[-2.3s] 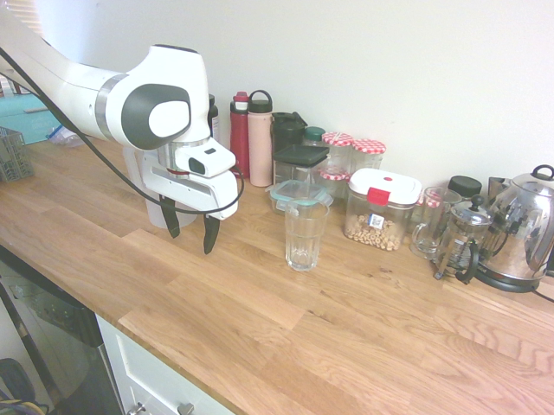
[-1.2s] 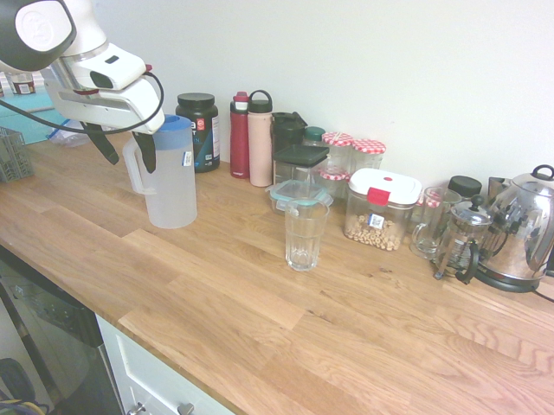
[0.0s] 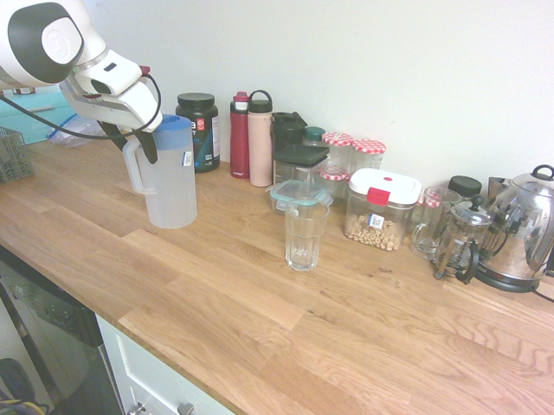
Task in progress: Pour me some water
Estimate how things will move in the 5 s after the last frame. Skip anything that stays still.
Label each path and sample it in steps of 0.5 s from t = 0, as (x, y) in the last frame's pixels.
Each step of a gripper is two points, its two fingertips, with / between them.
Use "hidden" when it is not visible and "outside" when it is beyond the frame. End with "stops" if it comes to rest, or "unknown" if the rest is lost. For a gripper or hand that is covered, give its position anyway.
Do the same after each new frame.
translucent pitcher with blue lid: (165, 172) (163, 172) (159, 173) (155, 172) (168, 175) (224, 203) (242, 214) (257, 226) (293, 254) (317, 271) (333, 266)
gripper: (155, 157)/(131, 150) (146, 156)/(132, 152) (139, 156)/(136, 155) (138, 145)/(135, 144) (152, 146)/(147, 146) (217, 175)/(212, 174) (231, 177)/(224, 175) (254, 196)/(248, 194) (300, 214)/(293, 212) (336, 226)/(329, 226) (351, 213)/(345, 214)

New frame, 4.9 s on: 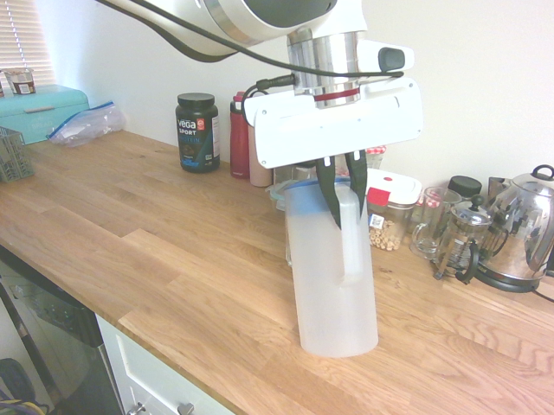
translucent pitcher with blue lid: (332, 267) (340, 260) (348, 252) (361, 245) (353, 238) (288, 206) (238, 180) (209, 173) (184, 170) (159, 168) (159, 170)
gripper: (350, 214)/(343, 215) (369, 207)/(363, 209) (360, 190)/(355, 192) (369, 181)/(364, 183) (373, 176)/(367, 179) (322, 159)/(316, 159) (270, 131)/(262, 129) (182, 150)/(176, 148) (147, 157)/(142, 156) (145, 158)/(141, 158) (143, 162)/(140, 161)

